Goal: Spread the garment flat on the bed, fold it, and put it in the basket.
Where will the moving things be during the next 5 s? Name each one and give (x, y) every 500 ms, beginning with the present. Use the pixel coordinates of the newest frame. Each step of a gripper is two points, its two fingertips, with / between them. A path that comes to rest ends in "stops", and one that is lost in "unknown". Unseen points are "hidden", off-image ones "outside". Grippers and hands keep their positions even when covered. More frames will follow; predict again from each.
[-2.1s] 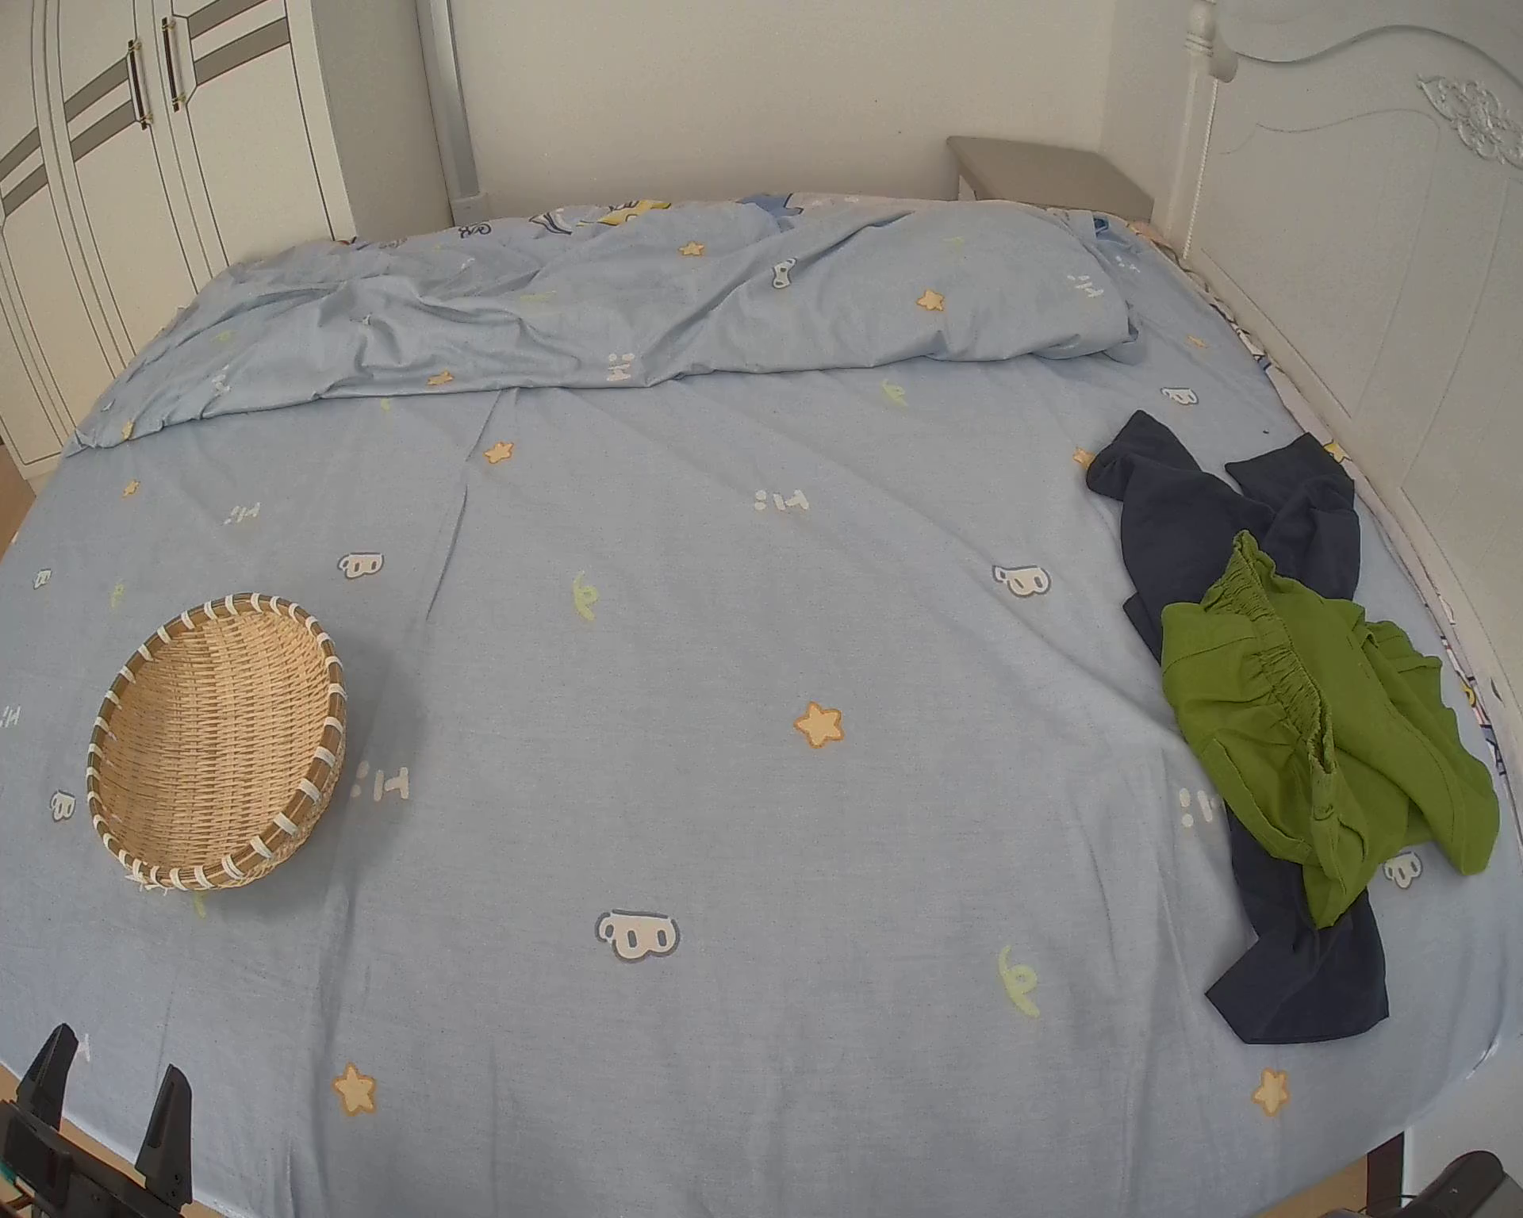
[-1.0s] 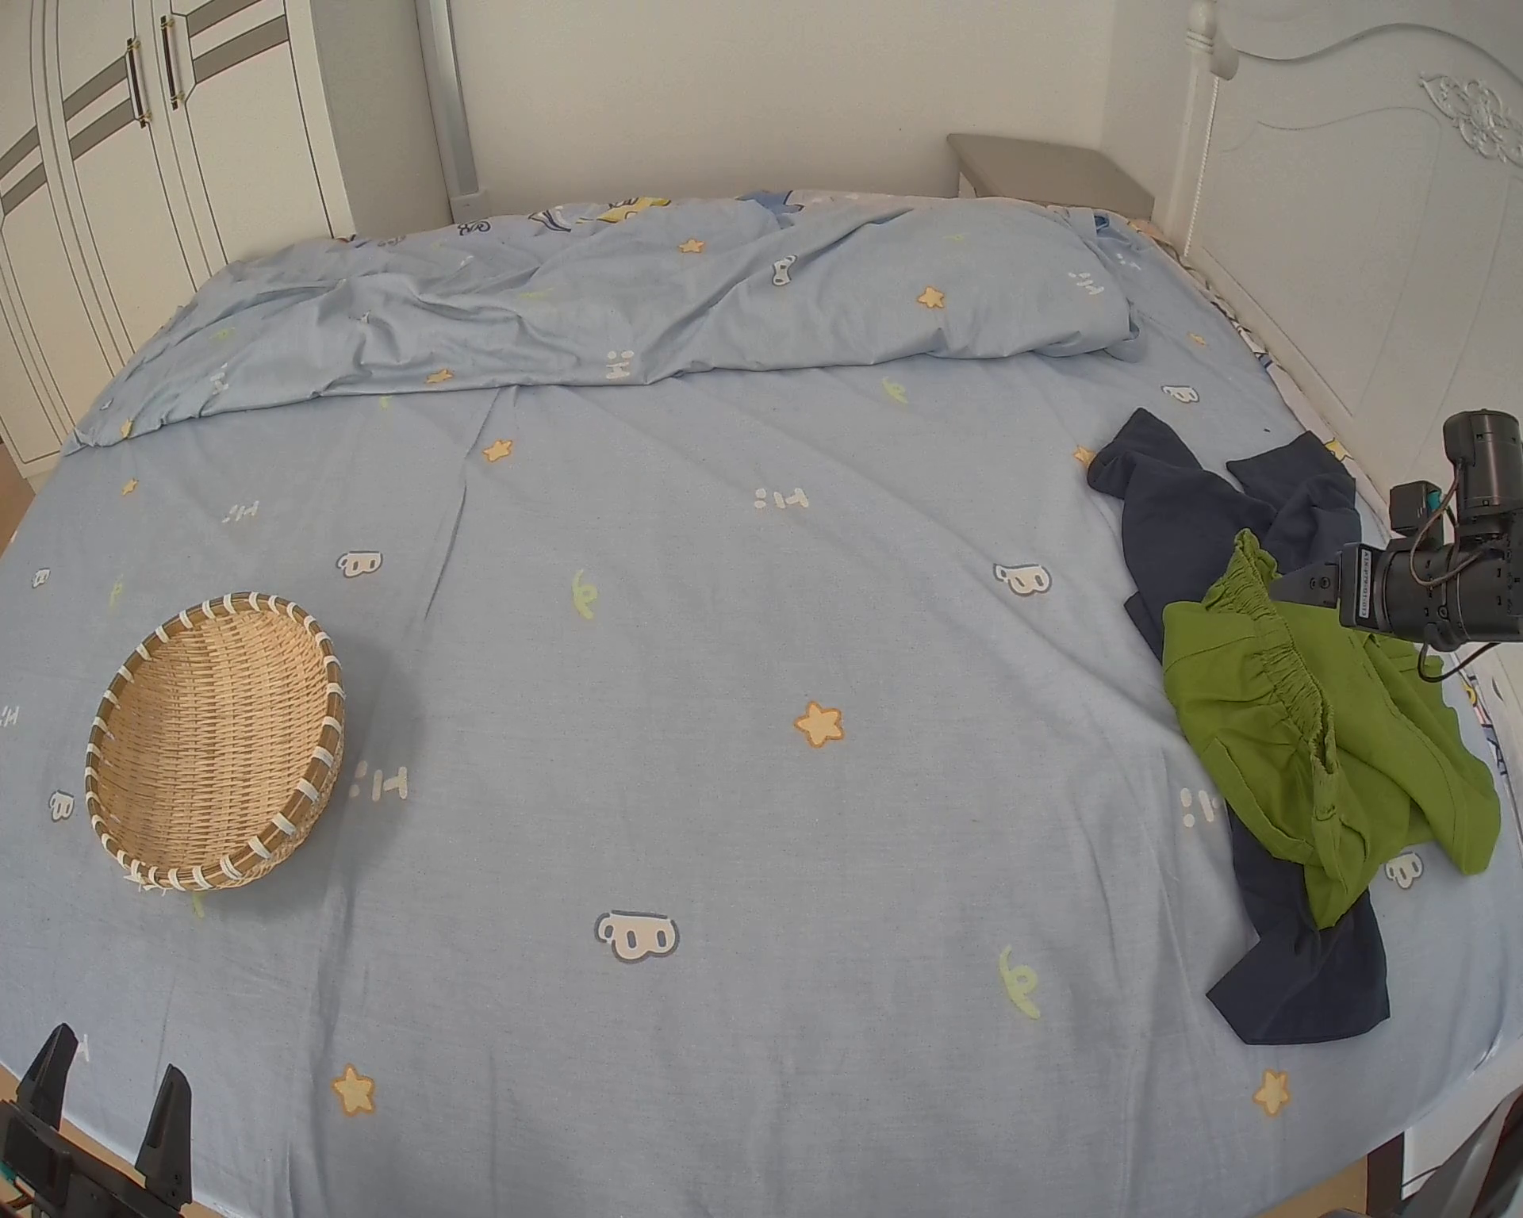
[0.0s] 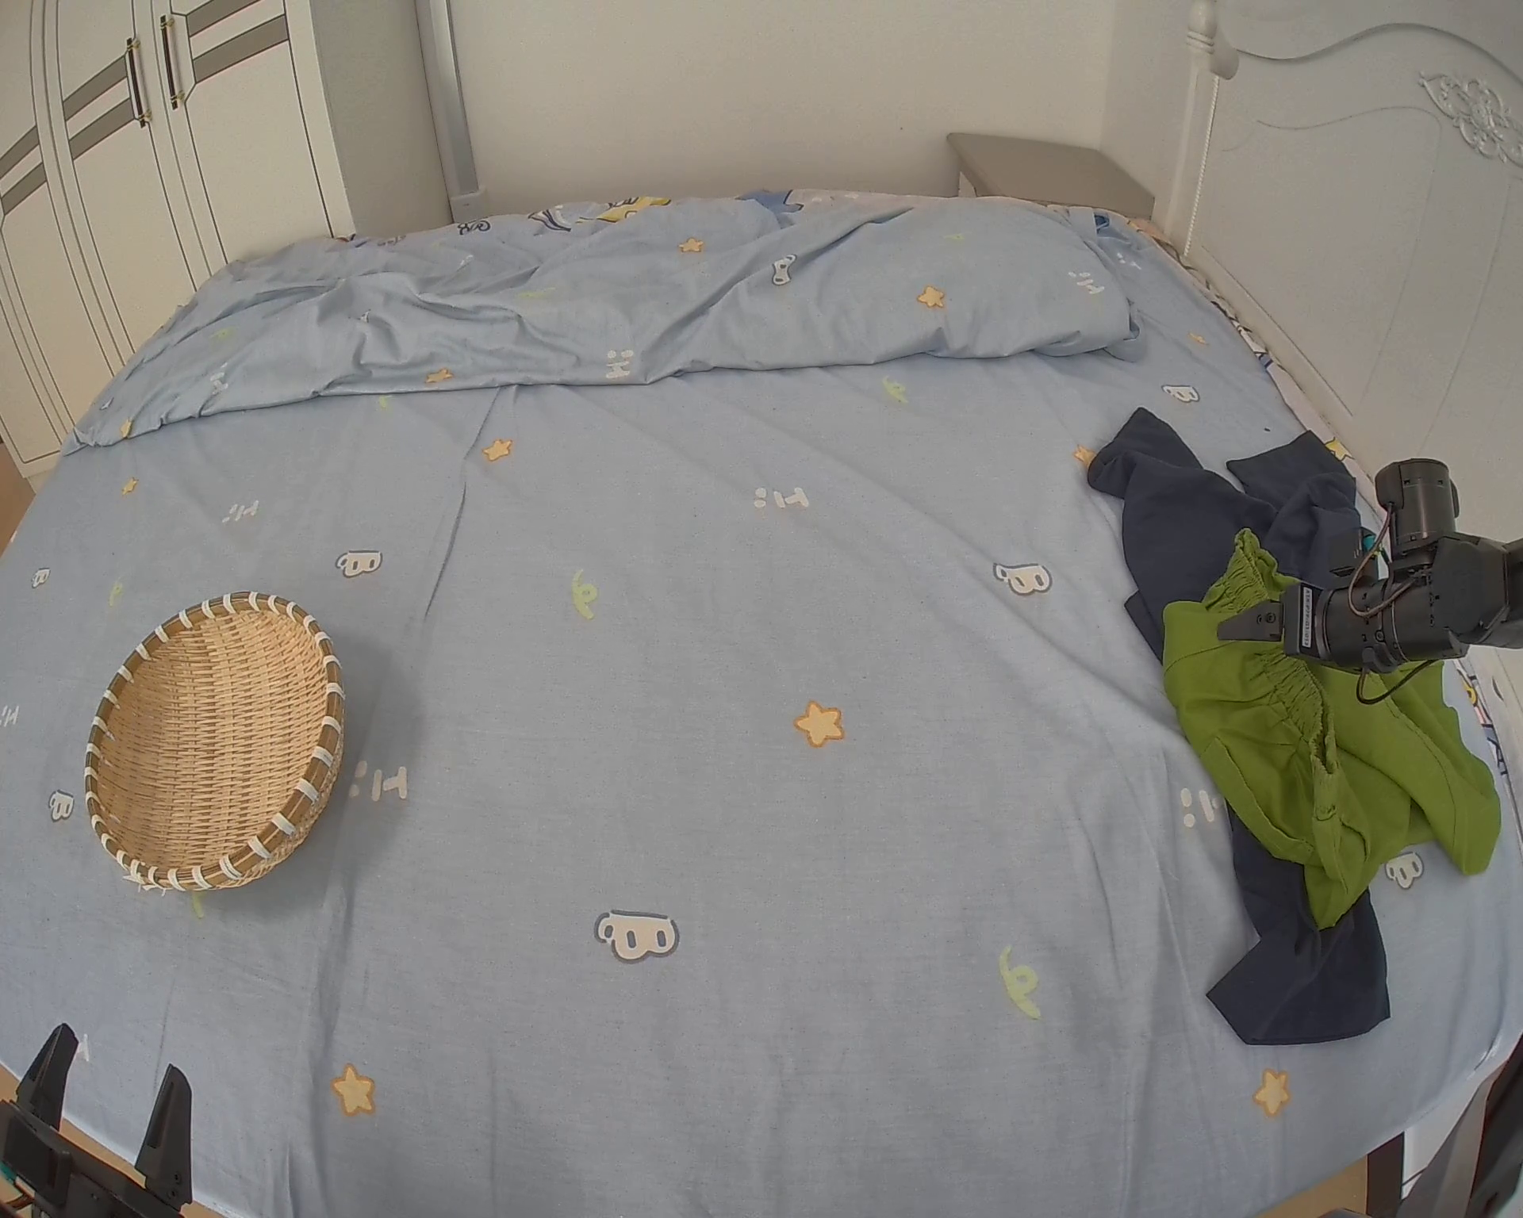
green shorts: (1321, 726) (1325, 724) (1329, 720) (1279, 726) (1120, 747) (936, 792) (860, 831) (847, 821) stops
robot's left gripper: (65, 1020)/(170, 1065) (65, 1020)/(170, 1065) (65, 1020)/(170, 1065) (65, 1020)/(170, 1065) (65, 1020)/(170, 1065) (65, 1020)/(170, 1065) (65, 1020)/(170, 1065) (65, 1020)/(171, 1065) (32, 956)/(125, 1030) (258, 951)/(332, 1010) (421, 1012)/(507, 1071)
robot's right gripper: (1216, 636)/(1284, 651) (1242, 644)/(1249, 647) (1253, 611)/(1260, 615) (1157, 610)/(1166, 615) (910, 596)/(926, 600) (596, 554)/(615, 559) (496, 735)/(647, 746) (581, 709)/(740, 730) (811, 724)/(942, 756) (1004, 777)/(1095, 804) (1083, 767)/(1160, 793)

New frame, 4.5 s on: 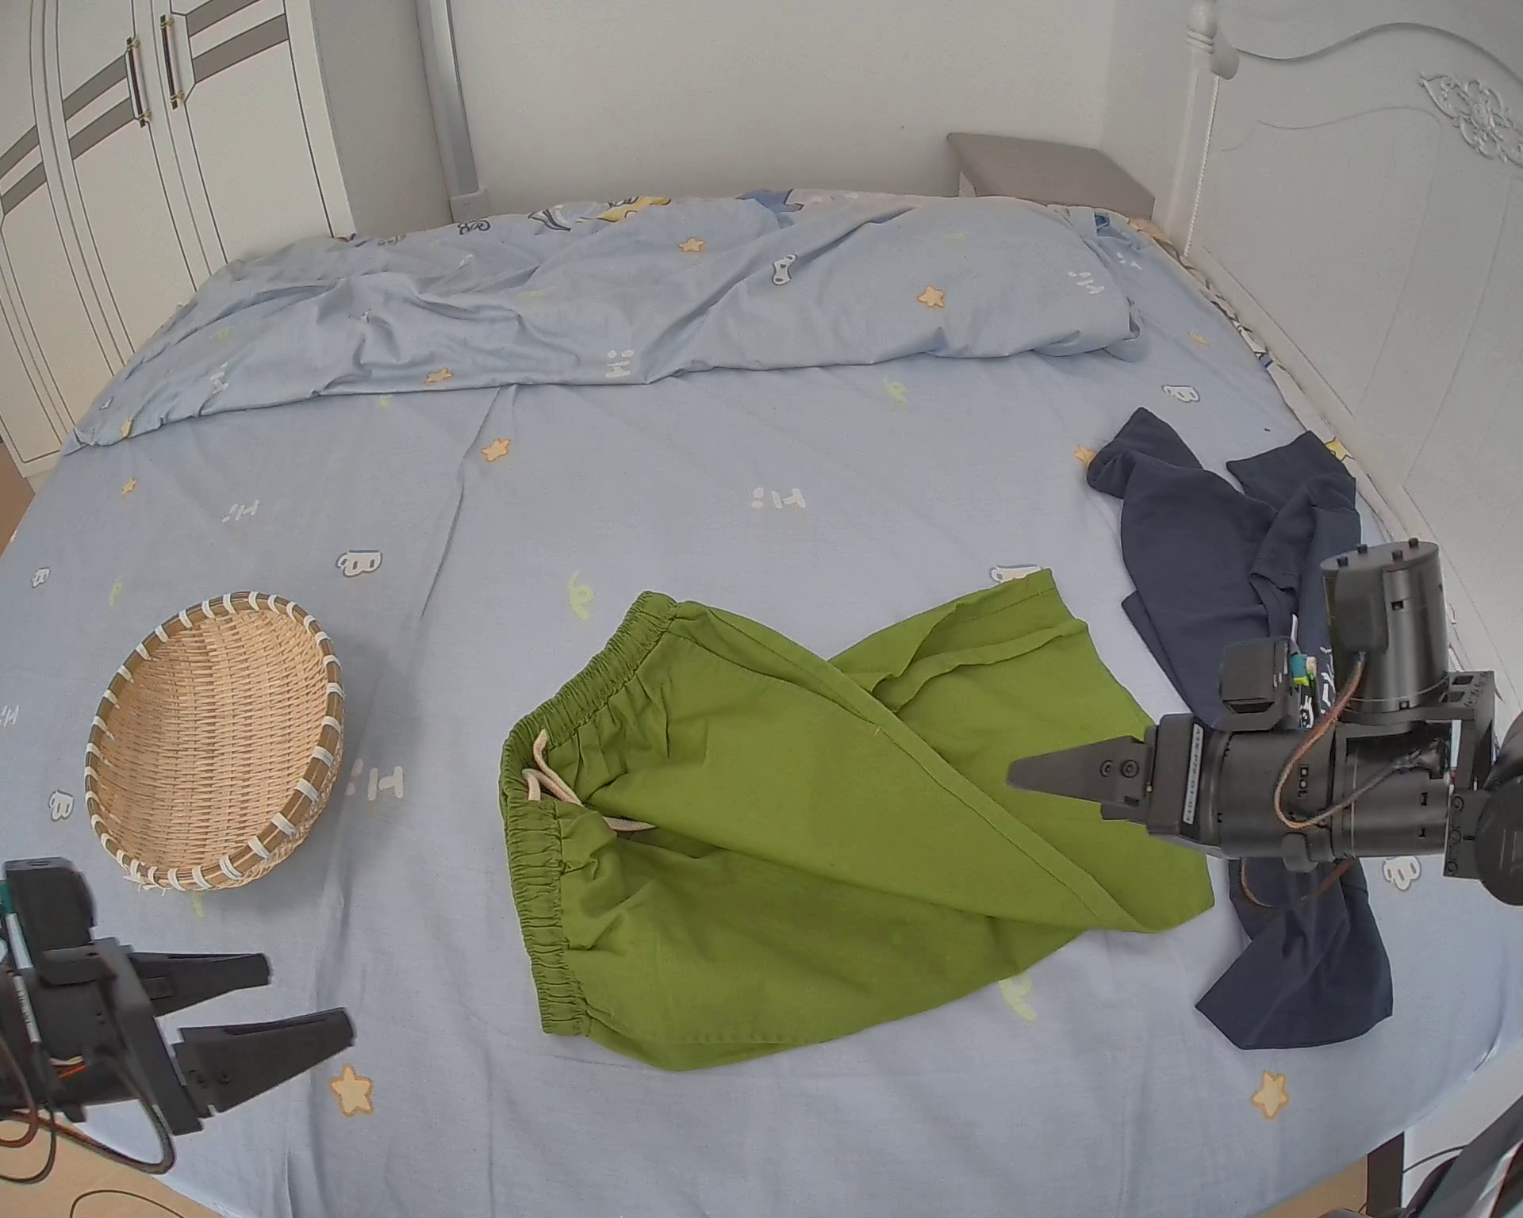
green shorts: (847, 821) (847, 821) (847, 821) (847, 821) (847, 821) (829, 830) (799, 845) (769, 860) (757, 866) stops
robot's left gripper: (258, 951)/(332, 1010) (421, 1012)/(507, 1071) (493, 966)/(572, 1010) (518, 944)/(596, 982) (549, 947)/(616, 989) (576, 982)/(589, 989) (522, 1028)/(527, 1028) (408, 1012)/(411, 1009) (379, 1005)/(382, 1002) stops
robot's right gripper: (1004, 777)/(1095, 804) (1083, 767)/(1160, 793) (1094, 761)/(1168, 787) (1097, 758)/(1170, 783) (1098, 759)/(1170, 784) (1096, 761)/(1169, 786) (1096, 765)/(1170, 786) (1108, 927)/(1192, 889) (1097, 1014)/(1171, 984) (1072, 1057)/(1140, 1028) (1051, 1023)/(1118, 997)

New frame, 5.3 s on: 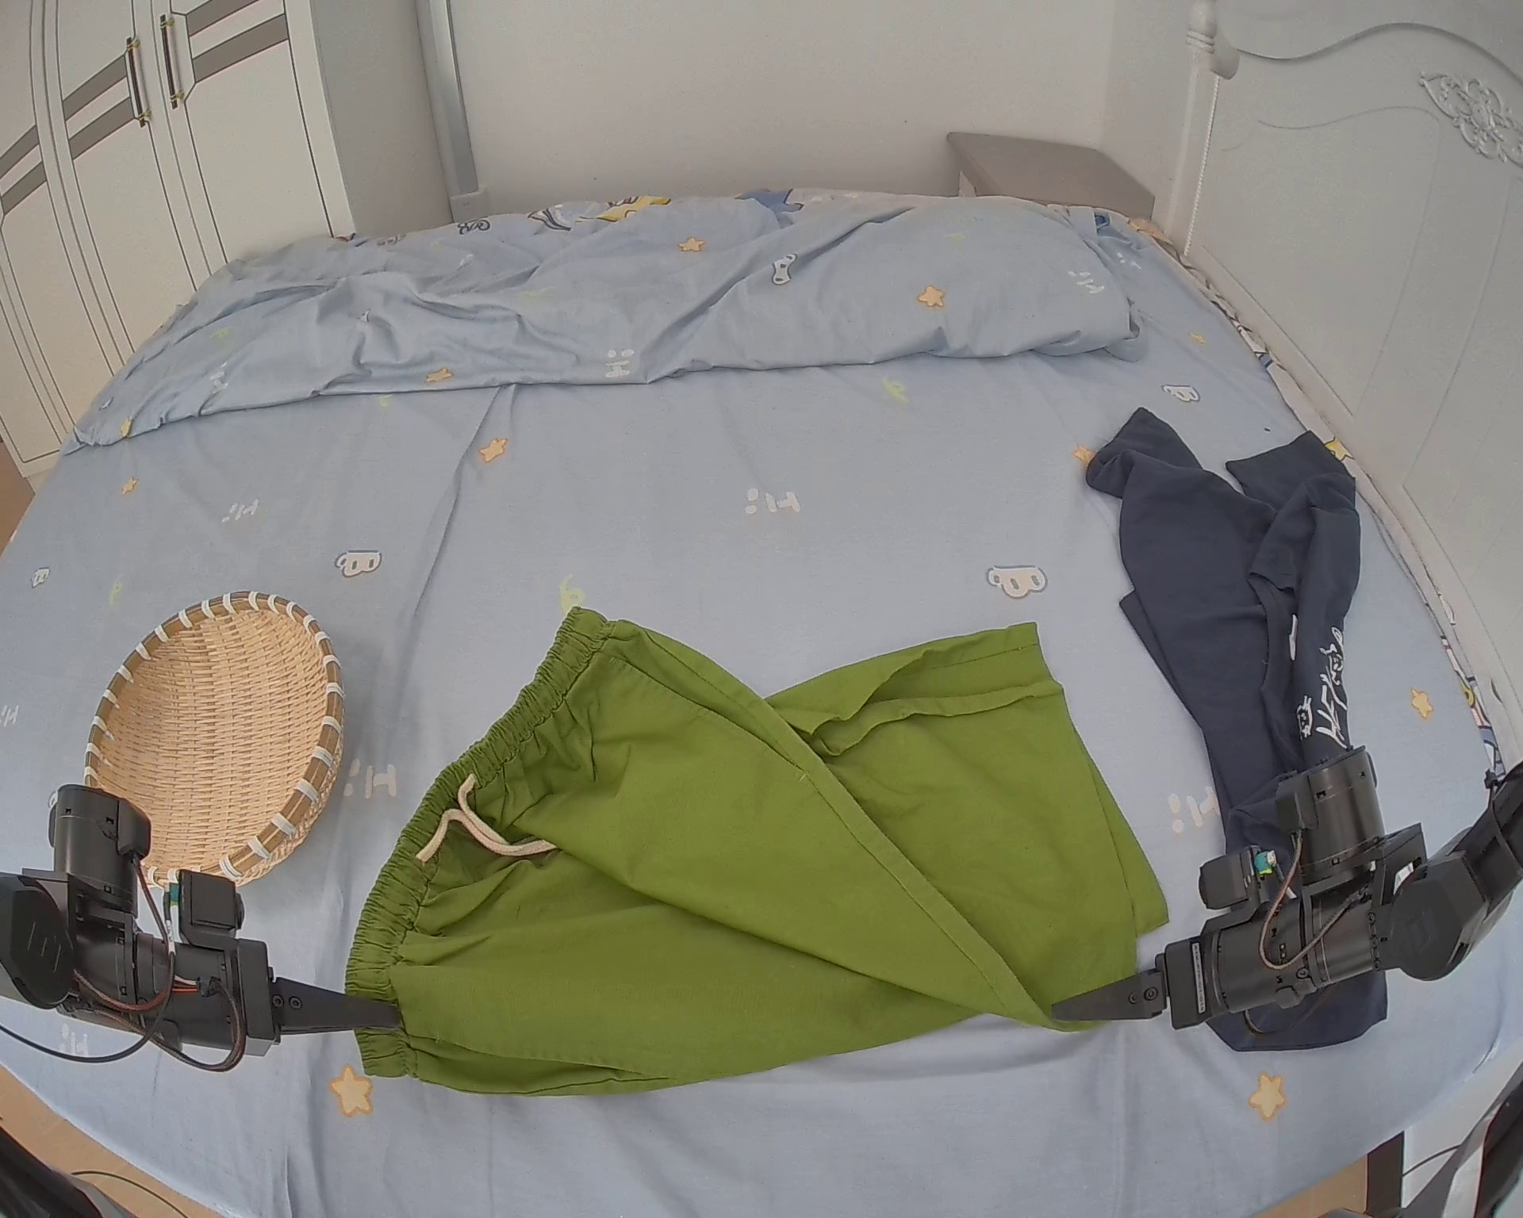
robot's left gripper: (382, 1007)/(386, 1005) (382, 1006)/(385, 1004) (382, 1006)/(385, 1004) (377, 1013)/(380, 1012) (379, 1022)/(382, 1021) (378, 1022)/(382, 1021) (373, 1020)/(377, 1019) (372, 1020)/(375, 1018) (372, 1019)/(376, 1018) (372, 1019)/(375, 1017) (370, 1043)/(373, 1040)
robot's right gripper: (1052, 1010)/(1118, 987) (1070, 977)/(1078, 975) (1082, 884)/(1086, 884) (1053, 540)/(1057, 544) (1011, 507)/(1063, 561) (1073, 627)/(1123, 674) (1128, 857)/(1171, 879) (1097, 919)/(1141, 932) (1082, 907)/(1118, 925) (1106, 915)/(1109, 916) (1130, 957)/(1133, 959)

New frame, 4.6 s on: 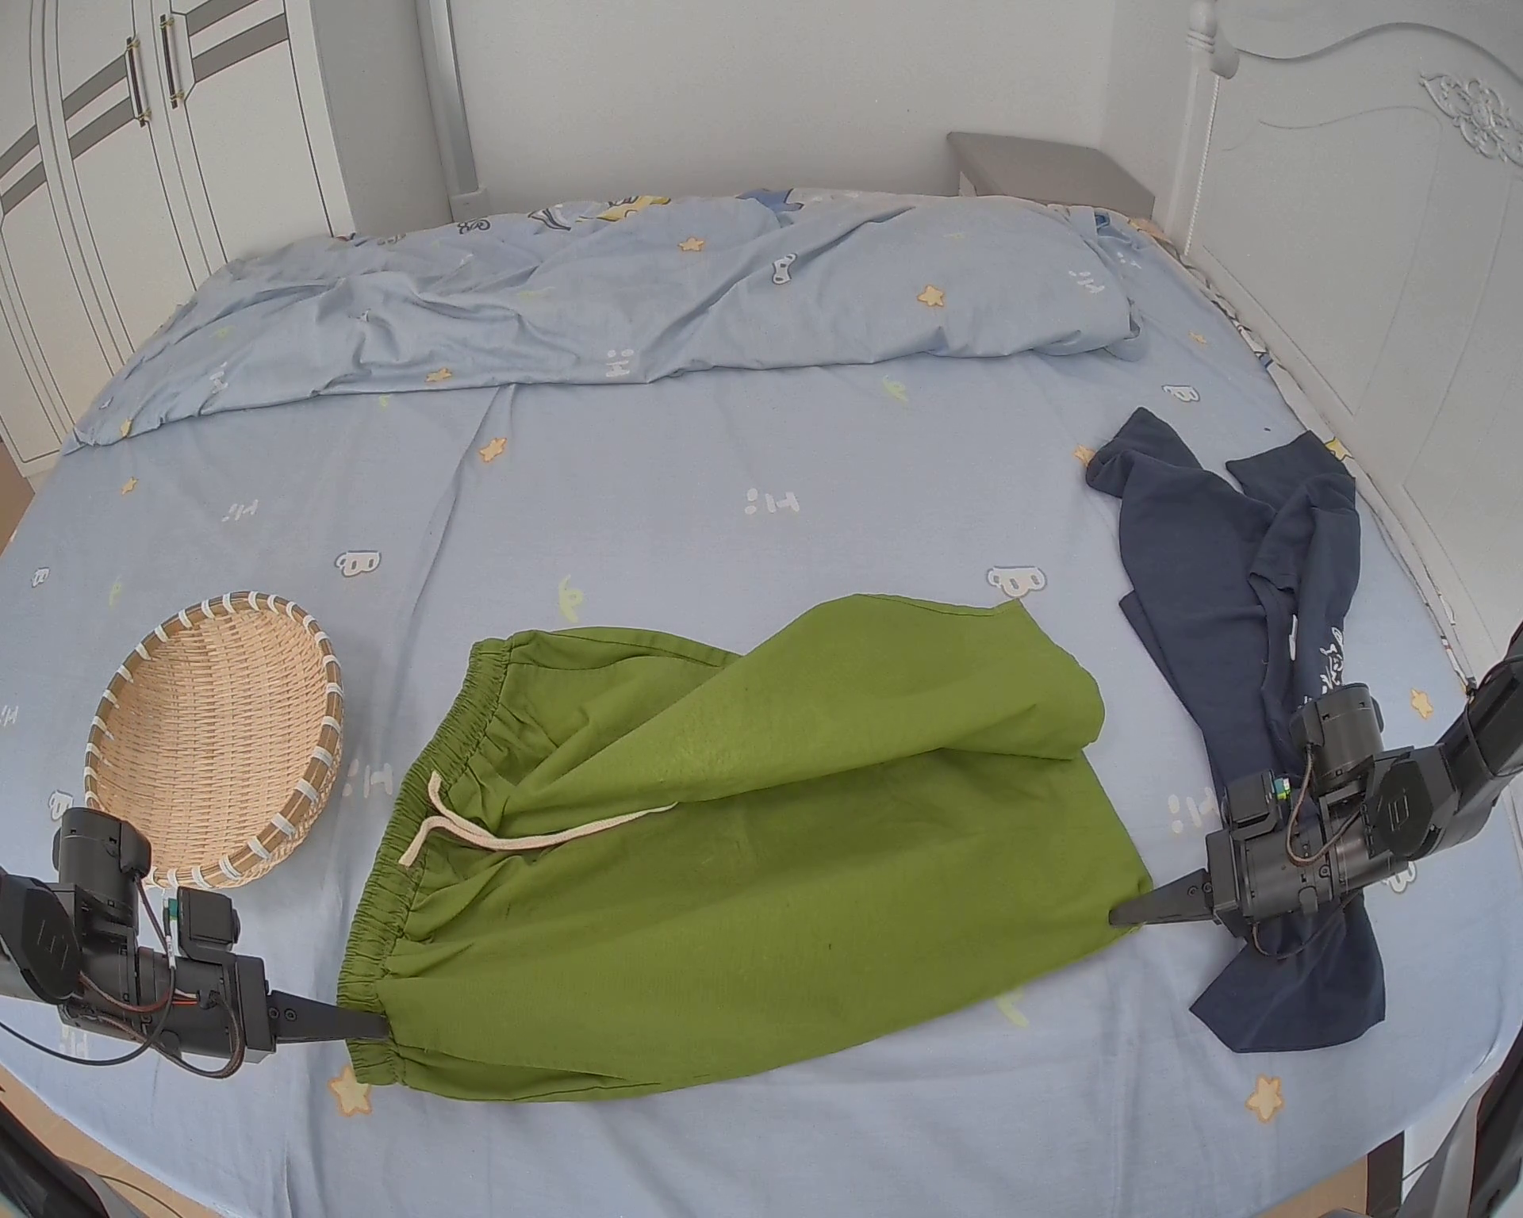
green shorts: (745, 842) (751, 899) (757, 956) (757, 974) stops
robot's left gripper: (372, 1017)/(375, 1015) (366, 1056)/(369, 1052) (338, 1067)/(342, 1065) (339, 1108)/(344, 1106) (337, 1136)/(344, 1135) (315, 1141)/(373, 1136) (274, 1081)/(329, 1074) (263, 796)/(322, 771) (380, 681)/(460, 643) (432, 706)/(509, 672) (459, 724)/(525, 688)
robot's right gripper: (1107, 917)/(1111, 919) (1141, 975)/(1145, 976) (1163, 1124)/(1168, 1123) (1149, 1173)/(1153, 1171) (1134, 1164)/(1139, 1162) (1111, 1181)/(1159, 1160) (1180, 1097)/(1216, 1079) (1258, 782)/(1280, 785) (1221, 761)/(1256, 767) (1205, 761)/(1241, 765) (1194, 773)/(1232, 773)

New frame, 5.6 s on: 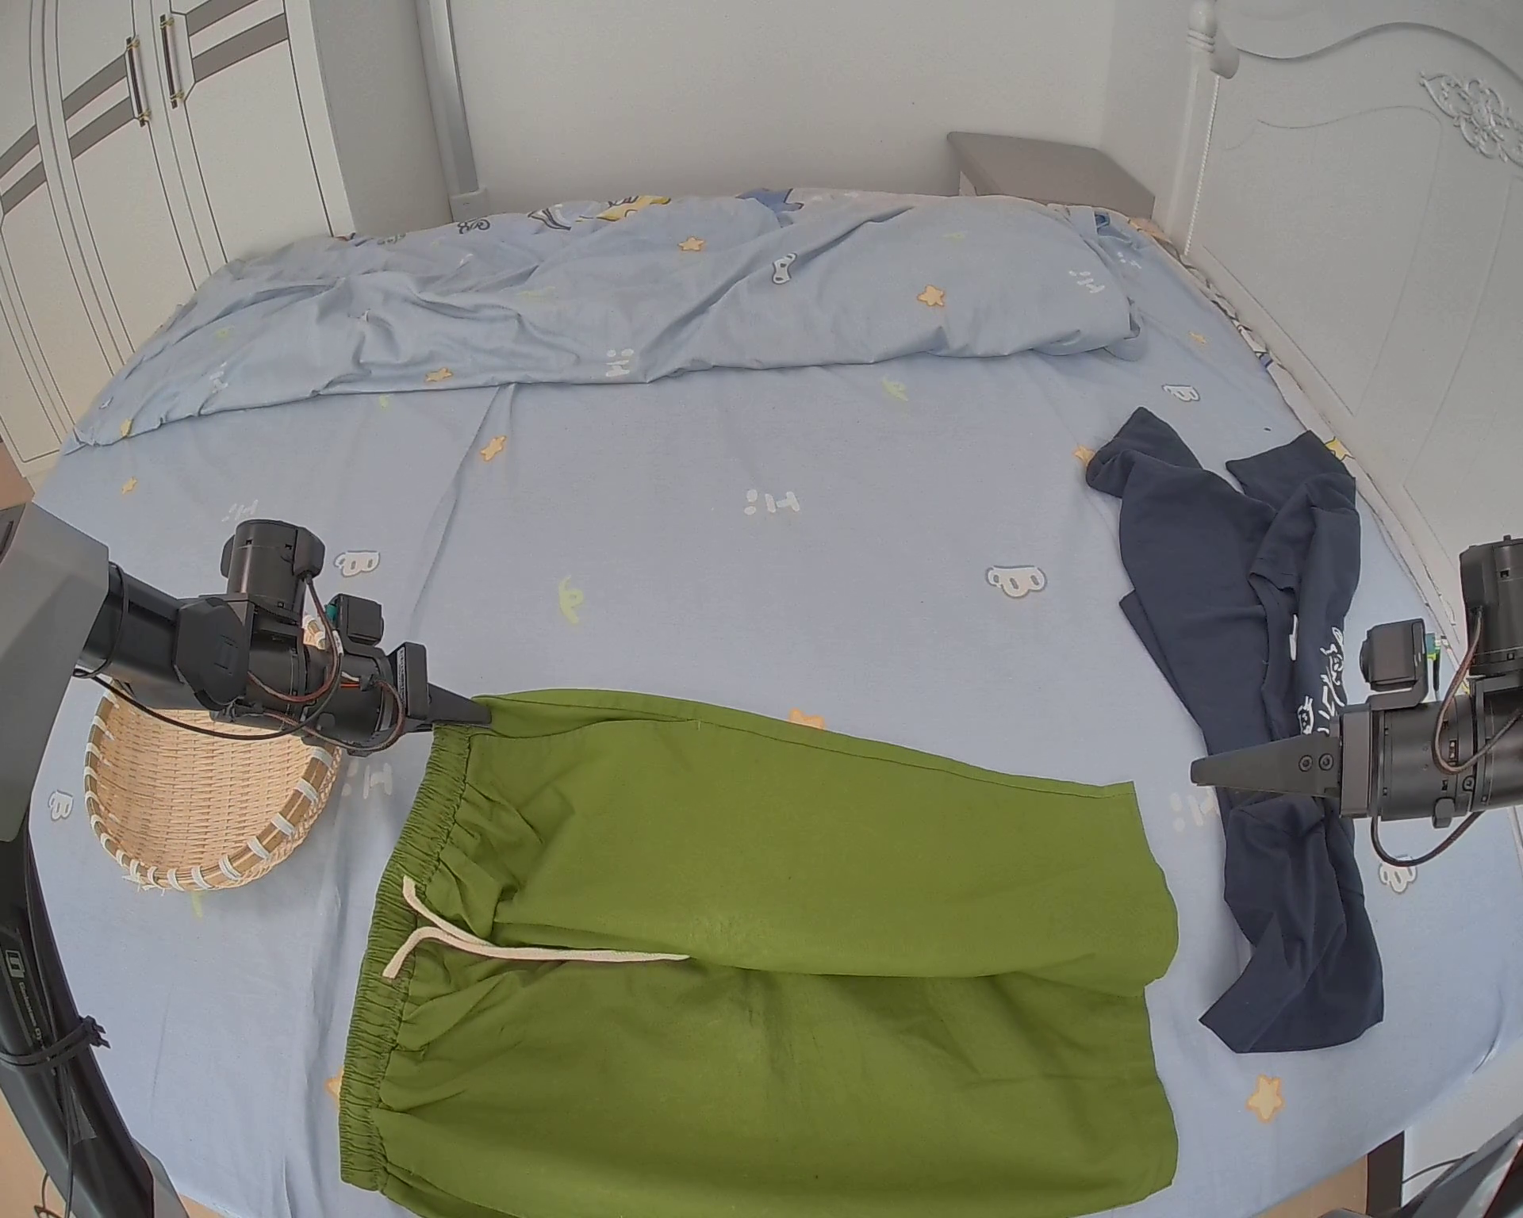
green shorts: (757, 980) (755, 979) (754, 977) (754, 976) (754, 973) (754, 968) (762, 917) (762, 875) (760, 866) (761, 877) (759, 886)
robot's left gripper: (472, 712)/(479, 708) (465, 712)/(472, 708) (457, 703)/(464, 699) (455, 702)/(463, 697) (456, 701)/(463, 696) (449, 695)/(457, 691) (420, 662)/(427, 658) (405, 628)/(412, 623) (409, 611)/(416, 607) (417, 610)/(424, 606) (395, 627)/(454, 594)
robot's right gripper: (1189, 776)/(1229, 779) (1167, 764)/(1215, 779) (1103, 774)/(1155, 789) (1056, 794)/(1107, 805) (1071, 795)/(1094, 801) (1085, 777)/(1088, 778) (1087, 599)/(1091, 601) (1055, 491)/(1058, 492) (1022, 491)/(1026, 492) (1016, 508)/(1020, 509) (990, 495)/(1053, 519)

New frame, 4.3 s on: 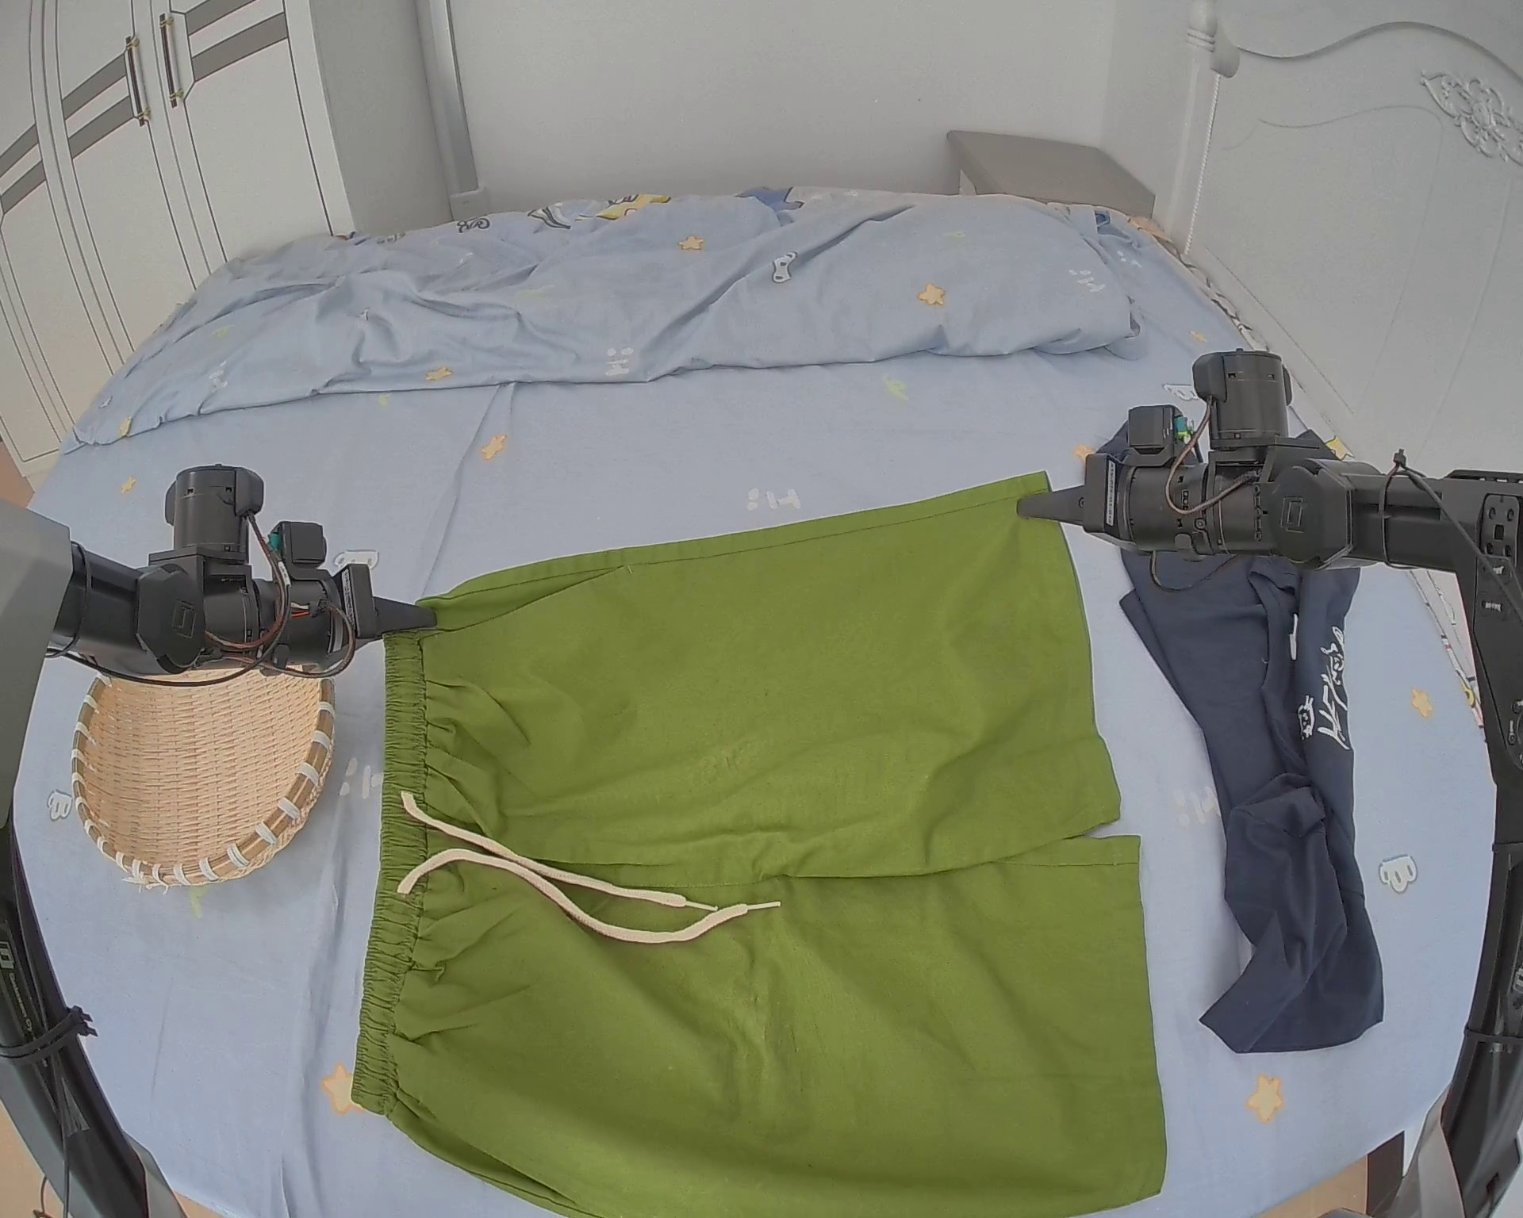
robot's left gripper: (417, 615)/(424, 612) (399, 620)/(453, 591) (372, 620)/(433, 585) (332, 770)/(393, 734) (340, 987)/(397, 968) (353, 1121)/(416, 1138) (371, 1090)/(431, 1103) (366, 1071)/(425, 1083) (383, 1061)/(391, 1063) (364, 1058)/(368, 1058) (353, 1063)/(358, 1064)
robot's right gripper: (1016, 511)/(1020, 512) (986, 503)/(1043, 522) (1022, 480)/(1085, 514) (1089, 626)/(1153, 662) (1160, 958)/(1214, 955) (1190, 1165)/(1234, 1129) (1194, 1174)/(1237, 1134) (1191, 1181)/(1235, 1140) (1189, 1183)/(1233, 1143) (1160, 1199)/(1207, 1164) (1123, 1194)/(1176, 1162)

